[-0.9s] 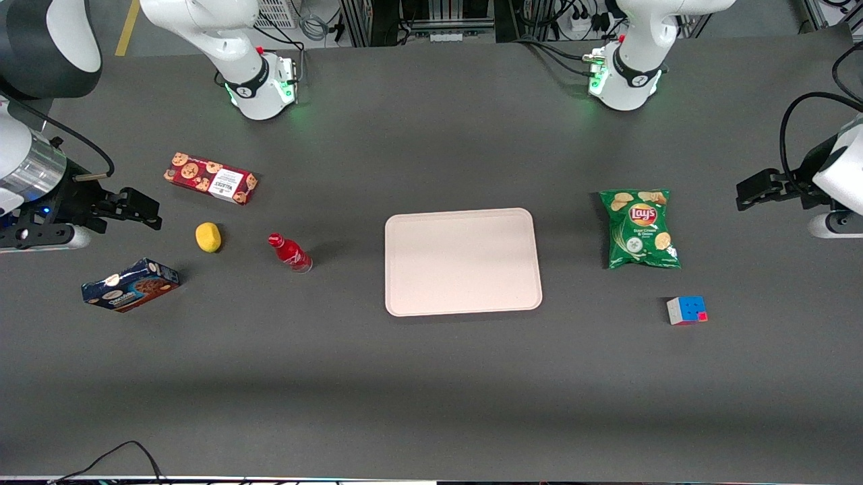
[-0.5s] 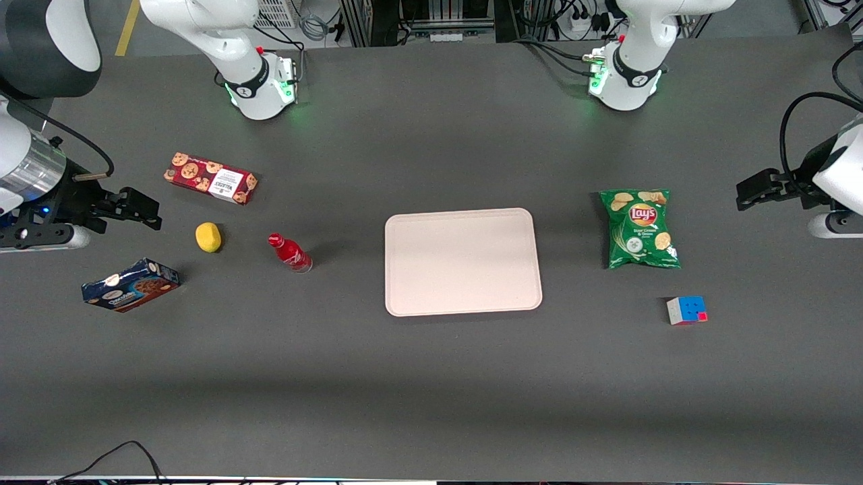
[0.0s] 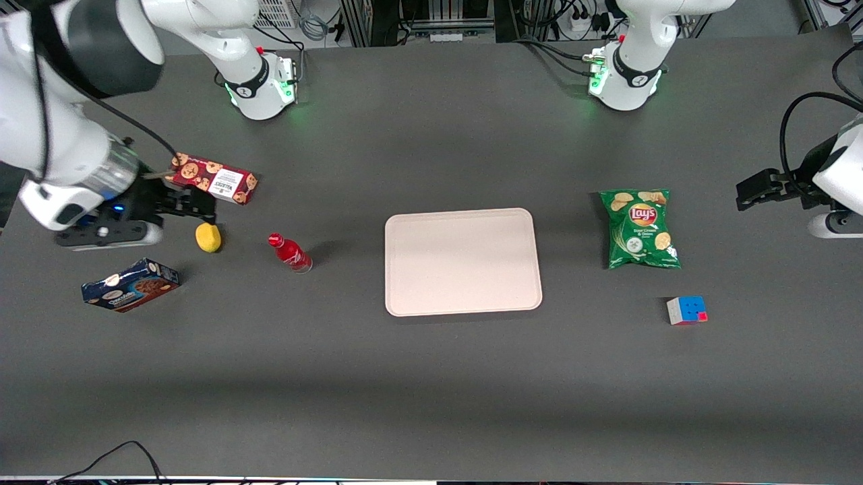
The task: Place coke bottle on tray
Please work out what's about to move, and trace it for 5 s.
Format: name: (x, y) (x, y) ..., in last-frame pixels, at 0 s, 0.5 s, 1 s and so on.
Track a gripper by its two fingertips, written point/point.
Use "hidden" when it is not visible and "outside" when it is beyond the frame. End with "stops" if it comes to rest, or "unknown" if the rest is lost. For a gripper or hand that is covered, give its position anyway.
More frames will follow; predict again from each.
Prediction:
red coke bottle: (290, 253) (290, 253) (290, 253) (290, 253) (290, 253) (290, 254) (284, 248) (282, 212) (348, 198) (408, 230) (415, 252)
gripper: (164, 225)/(212, 221) (231, 240)/(273, 235) (249, 237)/(288, 231) (254, 241)/(292, 235) (259, 244)/(294, 238) (272, 245)/(285, 243) (265, 236)/(279, 235) (243, 189)/(260, 187) (334, 164)/(352, 163) (403, 215)/(419, 216) (410, 243)/(424, 244)

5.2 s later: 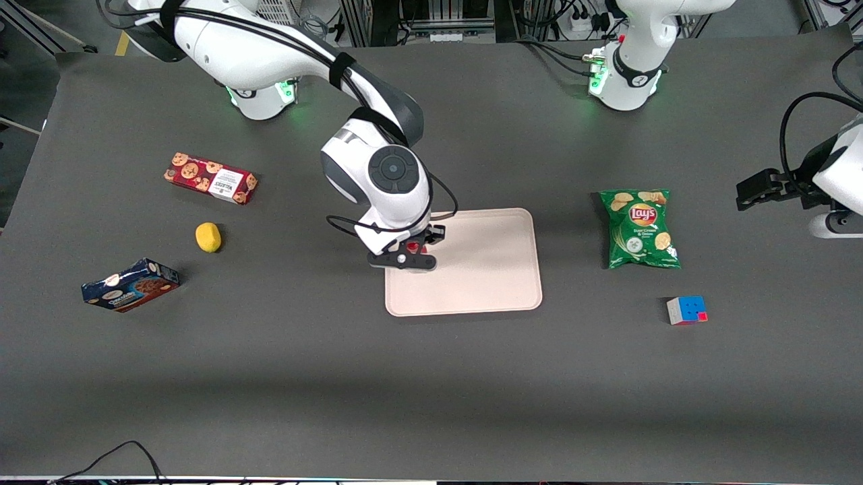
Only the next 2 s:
gripper: (408, 243)/(422, 244) (405, 247)/(419, 248) (391, 246)/(430, 252) (327, 233)/(373, 241) (190, 213)/(240, 214)

